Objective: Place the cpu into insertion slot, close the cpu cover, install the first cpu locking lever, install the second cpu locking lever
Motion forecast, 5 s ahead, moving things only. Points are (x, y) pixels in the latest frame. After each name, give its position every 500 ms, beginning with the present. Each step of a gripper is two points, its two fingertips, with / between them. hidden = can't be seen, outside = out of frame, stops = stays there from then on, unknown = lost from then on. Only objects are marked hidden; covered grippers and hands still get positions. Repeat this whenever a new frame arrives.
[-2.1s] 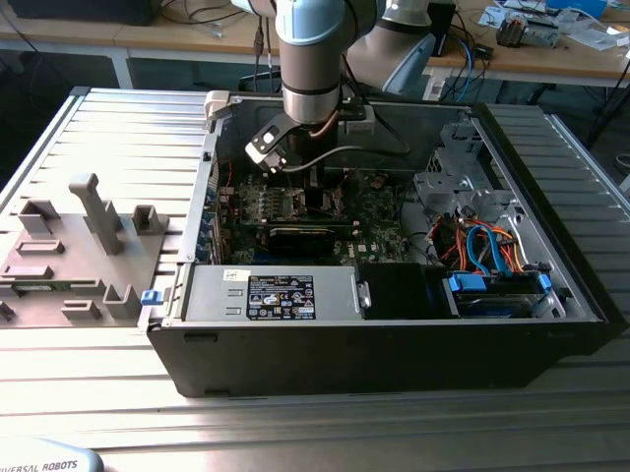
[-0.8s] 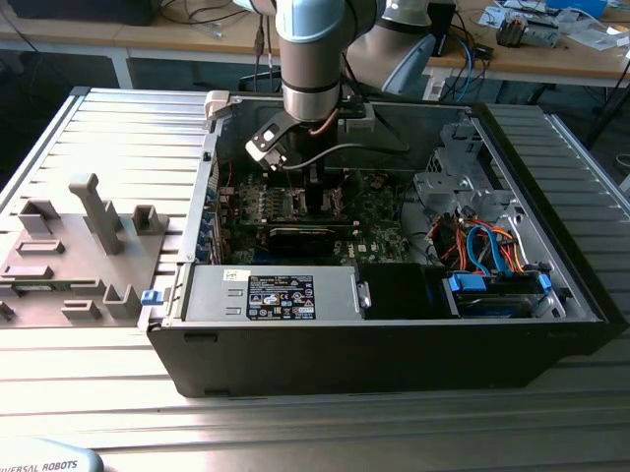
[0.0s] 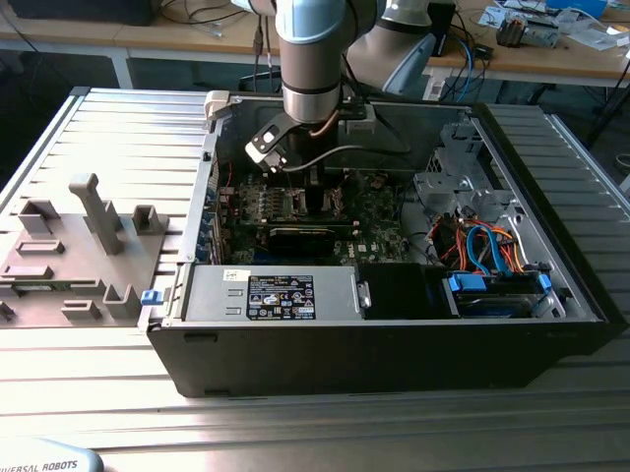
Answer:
gripper: (314, 213)/(313, 191) (315, 209)/(313, 186) (315, 206)/(314, 183) (315, 202)/(313, 179) (314, 198)/(313, 184) (308, 194)/(308, 190) (311, 192)/(311, 192) (313, 176)/(313, 176) (313, 170)/(313, 170) stops

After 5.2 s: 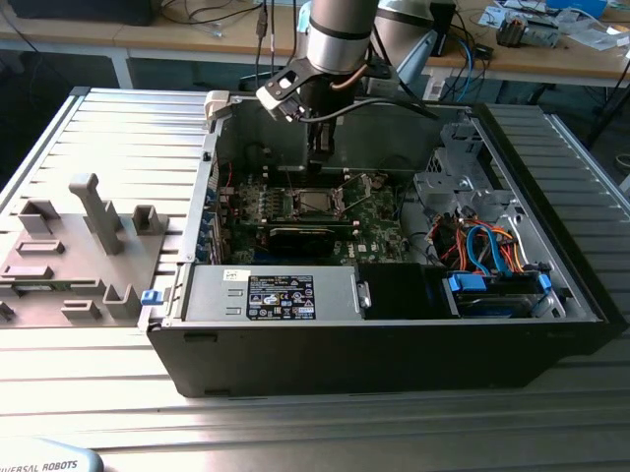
gripper: (313, 170)/(313, 170) (316, 170)/(316, 170) (318, 170)/(318, 170) (319, 170)/(319, 170) (322, 170)/(322, 170) (325, 170)/(325, 170) (328, 170)/(328, 170) (330, 170)/(330, 170) (333, 170)/(333, 170) stops

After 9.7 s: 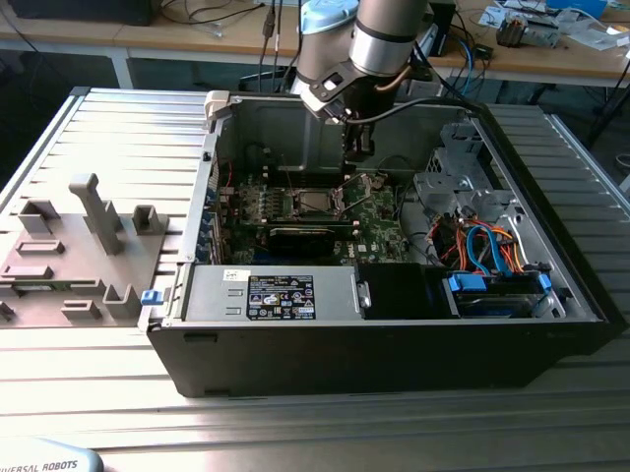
gripper: (347, 171)/(347, 170) (348, 171)/(348, 170) (349, 171)/(349, 170) (350, 171)/(350, 170) (351, 171)/(350, 171) (351, 171)/(351, 171) (352, 171)/(352, 171) (352, 171)/(352, 170) (356, 171)/(356, 170) (360, 171)/(360, 171) (362, 172)/(362, 172)

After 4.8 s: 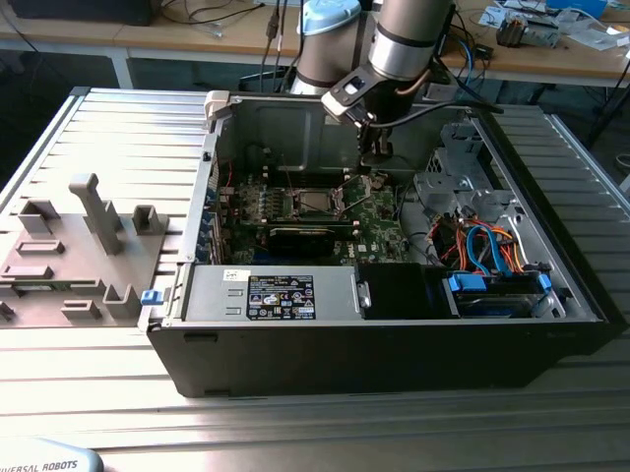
gripper: (362, 172)/(362, 172) (363, 172)/(363, 172) (364, 173)/(364, 172) (365, 173)/(365, 173) (367, 173)/(367, 173) (371, 174)/(370, 174) (372, 175)/(372, 174) (375, 175)/(375, 175) (379, 179)/(379, 179) (379, 186)/(379, 185) (379, 186)/(379, 186)

